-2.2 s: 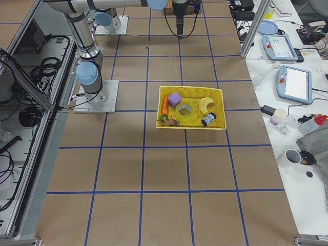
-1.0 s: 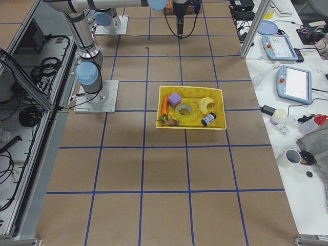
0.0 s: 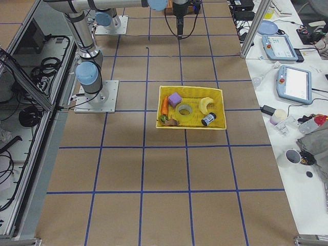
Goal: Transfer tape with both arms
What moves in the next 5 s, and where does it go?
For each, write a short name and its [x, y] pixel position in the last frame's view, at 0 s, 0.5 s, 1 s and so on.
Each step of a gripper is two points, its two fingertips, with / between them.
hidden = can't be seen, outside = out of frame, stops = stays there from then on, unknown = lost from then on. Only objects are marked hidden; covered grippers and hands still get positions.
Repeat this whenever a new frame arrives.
yellow tape roll: [184, 111] [184, 111] [184, 111] [184, 111] [184, 111] [184, 111] [184, 111] [186, 109] [190, 104] [195, 99] [202, 75]
robot's right gripper: [179, 29]/[180, 39] [179, 28]/[180, 39] [179, 29]/[179, 39] [180, 31]/[180, 42] [182, 40]/[184, 52] [184, 72]/[190, 85] [185, 103]/[194, 114] [185, 112]/[192, 120] [188, 115]/[190, 118] [200, 102]/[202, 105] [208, 77]/[210, 79]

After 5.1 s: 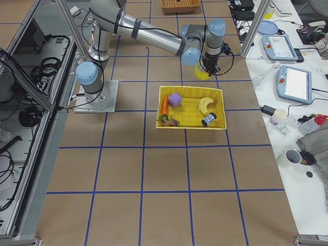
yellow tape roll: [203, 72] [206, 61] [203, 57] [200, 53] [199, 52] [199, 52] [199, 52] [199, 52] [199, 52] [199, 52] [200, 45]
robot's left gripper: outside/[178, 2] outside/[178, 2] outside/[178, 3] outside/[177, 4] outside/[177, 4] outside/[182, 5] [190, 16]/[189, 21] [195, 34]/[195, 39] [201, 39]/[201, 45] [202, 43]/[201, 49] [200, 47]/[200, 50]
robot's right gripper: [208, 74]/[210, 76] [210, 61]/[212, 63] [205, 54]/[205, 56] [200, 53]/[201, 56] [199, 45]/[202, 53] [193, 34]/[196, 43] [179, 30]/[180, 40] stops

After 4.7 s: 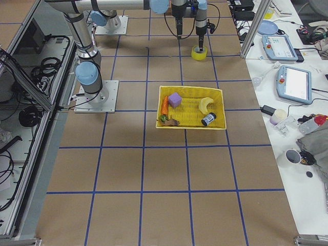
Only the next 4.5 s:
yellow tape roll: [199, 52] [200, 41] [201, 30] hidden hidden hidden hidden hidden hidden hidden
robot's left gripper: [201, 44]/[201, 50] [200, 47]/[200, 49] [200, 35]/[200, 37] [198, 12]/[198, 13] outside outside outside outside outside outside/[183, 1]

